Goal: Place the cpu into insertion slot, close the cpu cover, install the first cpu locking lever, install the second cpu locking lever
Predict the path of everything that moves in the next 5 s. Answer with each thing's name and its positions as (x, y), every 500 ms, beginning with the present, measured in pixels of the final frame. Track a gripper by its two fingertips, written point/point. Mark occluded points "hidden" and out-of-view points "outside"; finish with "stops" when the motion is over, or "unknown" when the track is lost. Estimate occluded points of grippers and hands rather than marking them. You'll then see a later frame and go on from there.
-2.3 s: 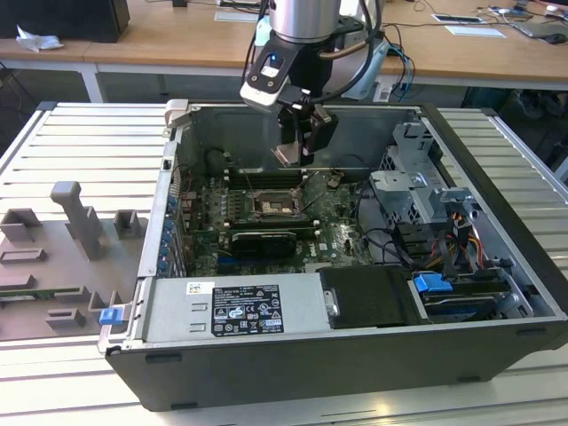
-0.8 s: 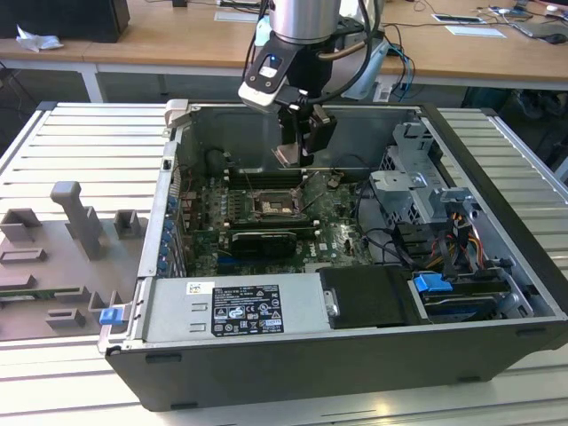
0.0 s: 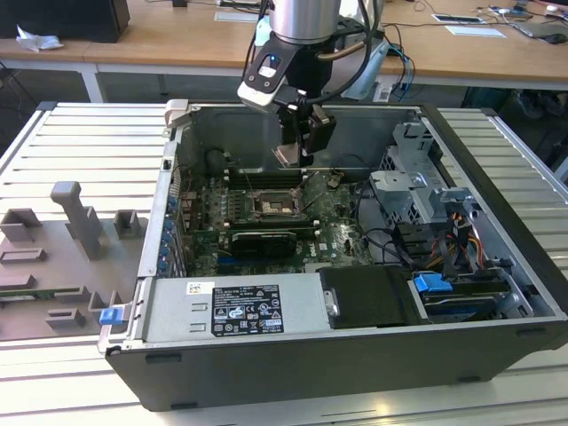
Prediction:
silver square CPU: (291, 154) (291, 154) (291, 154) (291, 155) (290, 157) (290, 159) (289, 162) (287, 166) (286, 170) stops
gripper: (304, 167)/(290, 149) (304, 167)/(290, 149) (304, 167)/(291, 149) (303, 169)/(292, 150) (302, 171)/(293, 152) (300, 174)/(294, 154) (297, 176)/(291, 156) (292, 181)/(288, 162) (291, 184)/(288, 165) stops

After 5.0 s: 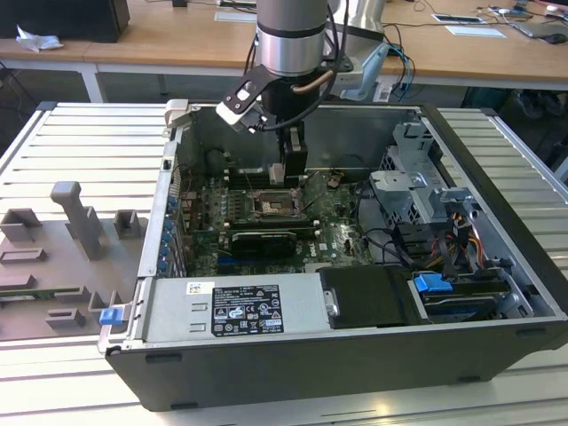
silver square CPU: (285, 173) (285, 175) (285, 177) (284, 180) (282, 185) (281, 188) (280, 190) (280, 191) stops
gripper: (291, 187)/(287, 168) (291, 189)/(287, 169) (291, 192)/(287, 173) (290, 195)/(286, 175) (288, 201)/(284, 182) (287, 203)/(283, 184) (286, 205)/(282, 185) stops

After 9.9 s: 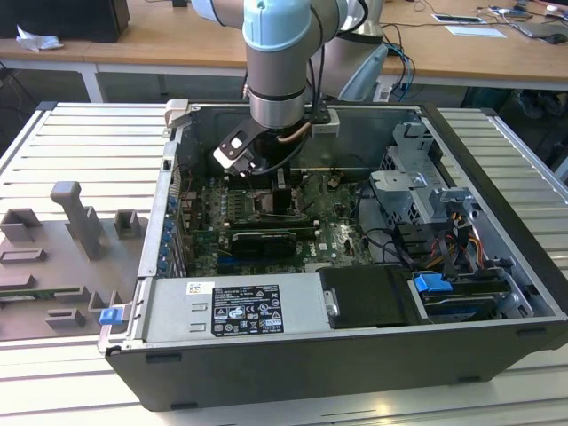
gripper: (281, 216)/(278, 195) (281, 215)/(278, 194) (281, 212)/(278, 191) (281, 208)/(279, 187) (281, 202)/(280, 194) (280, 199)/(280, 198) (280, 199)/(280, 198) (280, 198)/(280, 198) (284, 198)/(284, 198) stops

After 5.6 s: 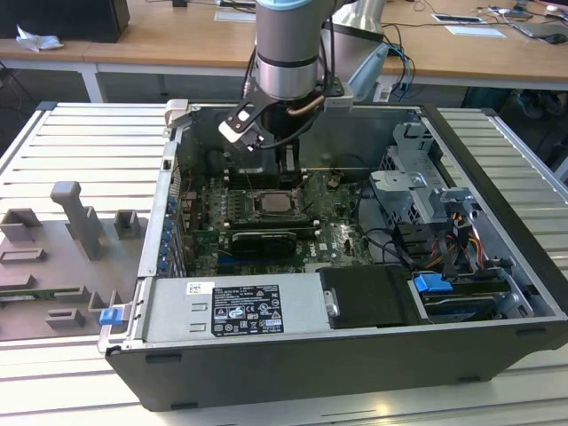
gripper: (286, 190)/(286, 189) (286, 187)/(286, 187) (287, 184)/(287, 184) (287, 181)/(287, 180) (287, 178)/(287, 178) (288, 177)/(288, 177) (293, 177)/(293, 177) (298, 177)/(298, 176) (301, 177)/(301, 176) stops

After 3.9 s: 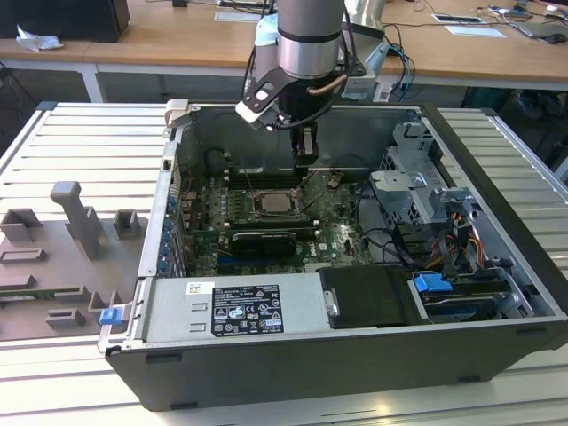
gripper: (301, 177)/(300, 176) (303, 177)/(302, 176) (303, 177)/(303, 176) (303, 177)/(303, 176) (306, 176)/(306, 176) (314, 176)/(314, 176) (320, 176)/(320, 176) (325, 176)/(325, 176) (330, 176)/(329, 176) (337, 176)/(337, 176) (340, 176)/(340, 176)

